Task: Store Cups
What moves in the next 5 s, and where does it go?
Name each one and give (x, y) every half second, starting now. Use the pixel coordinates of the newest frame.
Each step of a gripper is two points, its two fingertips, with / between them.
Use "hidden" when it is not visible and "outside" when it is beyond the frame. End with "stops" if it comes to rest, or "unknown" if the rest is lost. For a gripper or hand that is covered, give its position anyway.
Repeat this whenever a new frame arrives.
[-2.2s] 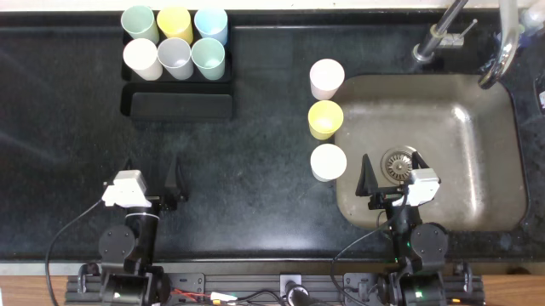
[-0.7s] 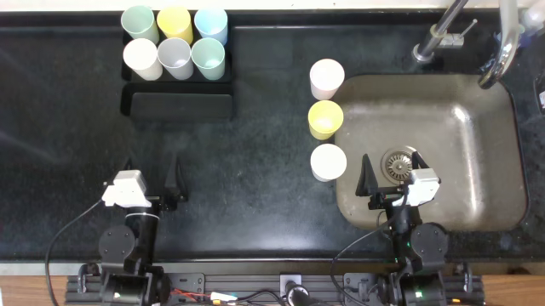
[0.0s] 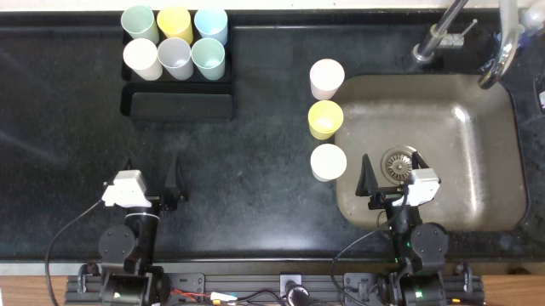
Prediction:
pink cup: (326, 79) (326, 79) (326, 79) (326, 79) (326, 79) (326, 79) (323, 75) (263, 76) (166, 80) (129, 84) (132, 87)
robot's left gripper: (130, 159)/(172, 157) (140, 126)/(181, 119) (248, 43)/(294, 36) (273, 64)/(316, 56) (281, 74)/(322, 69) (281, 75)/(321, 71) (292, 76)/(309, 74) (284, 58)/(285, 58) (130, 61)/(131, 60) (104, 121)/(105, 120) (112, 104)/(112, 104)

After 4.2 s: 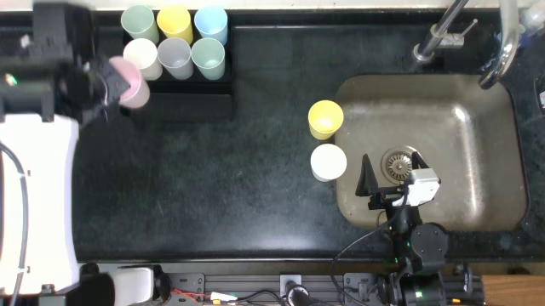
pink cup: (128, 82) (130, 85) (133, 88) (135, 92) stops
robot's left gripper: (104, 95)/(105, 94) (105, 108)/(105, 107) (115, 105)/(115, 104) (119, 104)/(120, 103) (123, 106)/(124, 106) (111, 124)/(135, 91) (169, 54)/(210, 29) (289, 112)/(332, 114) (284, 115)/(326, 116) (284, 119)/(323, 119) (306, 118)/(306, 118)

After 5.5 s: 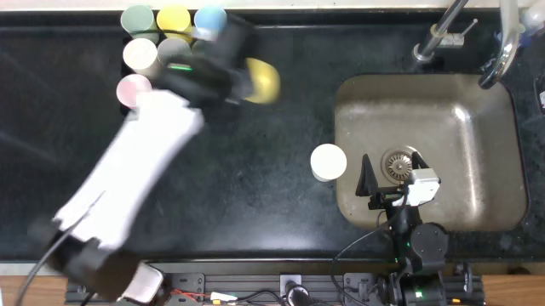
yellow cup: (258, 81) (148, 75) (169, 88) (171, 88) stops
robot's left gripper: (231, 84)/(232, 84) (135, 89)/(135, 88) (154, 98)/(154, 98) (157, 98)/(158, 98) (157, 101)/(158, 101) (158, 100)/(159, 99) (154, 110)/(171, 87) (150, 120)/(174, 88) (108, 96)/(146, 58) (112, 143)/(158, 140) (120, 147)/(170, 151)

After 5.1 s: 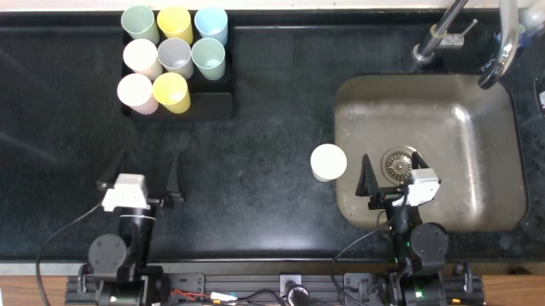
robot's left gripper: (124, 150)/(172, 154) (134, 156)/(179, 160) stops
robot's right gripper: (368, 156)/(412, 153) (368, 156)/(412, 153) (368, 156)/(412, 153) (368, 156)/(412, 153) (368, 156)/(412, 153) (378, 159)/(427, 157) (368, 158)/(416, 145) (341, 157)/(377, 133) (332, 163)/(364, 139) (329, 163)/(360, 140) (334, 156)/(355, 140)

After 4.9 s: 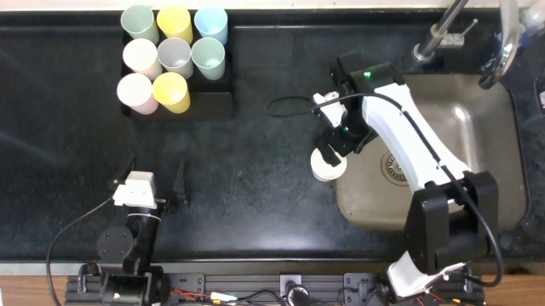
white cup: (328, 162) (308, 147) (262, 88) (210, 104) (215, 94) stops
robot's right gripper: (329, 160)/(359, 137) (339, 156)/(339, 156) (278, 76)/(279, 76) (225, 93)/(225, 93) (229, 85)/(229, 85) (229, 88)/(229, 88) (228, 88)/(229, 88) (231, 93)/(231, 93) (219, 104)/(244, 83) (217, 101)/(249, 76) (295, 53)/(351, 33)

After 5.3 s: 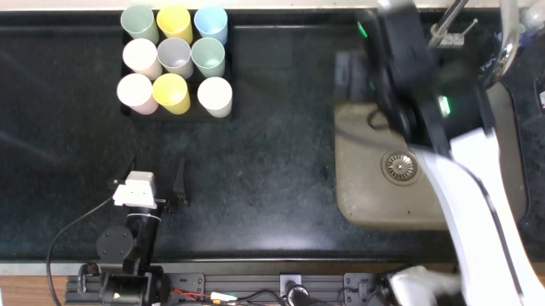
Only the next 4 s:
robot's right gripper: (349, 67)/(406, 66) (416, 160)/(465, 176) (419, 169)/(466, 186) (425, 169)/(467, 191) (428, 146)/(468, 166) (422, 148)/(462, 167) (386, 151)/(432, 154) (381, 153)/(427, 153) (381, 153)/(427, 153)

